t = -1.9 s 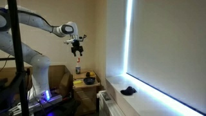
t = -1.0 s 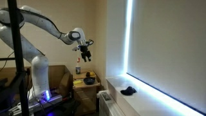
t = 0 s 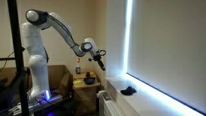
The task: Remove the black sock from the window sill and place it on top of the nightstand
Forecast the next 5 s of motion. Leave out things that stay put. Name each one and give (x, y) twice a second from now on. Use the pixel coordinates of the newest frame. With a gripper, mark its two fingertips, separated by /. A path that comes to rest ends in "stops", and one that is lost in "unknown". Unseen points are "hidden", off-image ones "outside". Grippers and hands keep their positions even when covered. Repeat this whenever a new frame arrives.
black sock: (129, 91) (129, 91) (129, 91) (129, 91) (129, 91) (129, 91) (129, 91) (128, 92) (127, 92) (122, 86) (114, 79)
gripper: (105, 70)/(103, 69) (108, 73)/(107, 72) (114, 84)/(113, 82) (120, 87)/(121, 84) (123, 89)/(123, 86) (125, 92)/(126, 89) (126, 93)/(126, 90) (126, 93)/(126, 92) (124, 94)/(125, 93) (120, 86)/(120, 86) (112, 80)/(112, 80)

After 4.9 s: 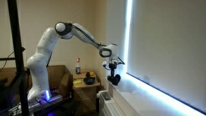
black sock: (115, 80) (112, 76) (106, 69) (100, 62) (88, 58) (84, 58) (78, 65) (78, 70) (79, 73) stops
gripper: (112, 81)/(112, 80) (110, 77)/(110, 77) (101, 64)/(101, 64) (99, 62)/(99, 61) (88, 58)/(88, 58) (86, 57)/(85, 57) (79, 65)/(78, 65) (79, 68)/(79, 67) (81, 73)/(80, 73) stops

